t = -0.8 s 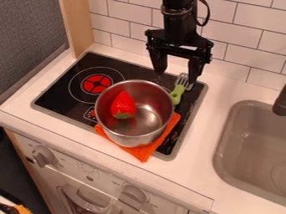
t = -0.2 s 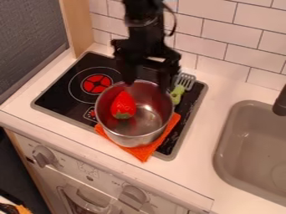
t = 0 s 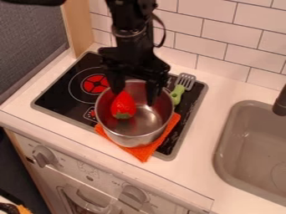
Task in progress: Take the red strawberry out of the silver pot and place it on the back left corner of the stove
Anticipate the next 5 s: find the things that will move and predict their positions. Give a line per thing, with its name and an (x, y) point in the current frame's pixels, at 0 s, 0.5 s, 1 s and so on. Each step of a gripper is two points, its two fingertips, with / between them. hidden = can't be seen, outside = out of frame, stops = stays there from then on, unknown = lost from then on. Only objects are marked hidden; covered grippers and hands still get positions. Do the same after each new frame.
red strawberry: (123, 105) (125, 105) (130, 106) (141, 106) (122, 72) (98, 41) (89, 55) (85, 60) stops
black robot gripper: (117, 93)/(151, 105) (113, 98)/(146, 108) (116, 102)/(147, 113) (127, 106)/(156, 120) (110, 75)/(135, 86) (88, 46)/(110, 52) (79, 59)/(102, 66) (75, 65)/(98, 71) (72, 57)/(96, 63) (82, 46)/(106, 54) (88, 39)/(113, 49)

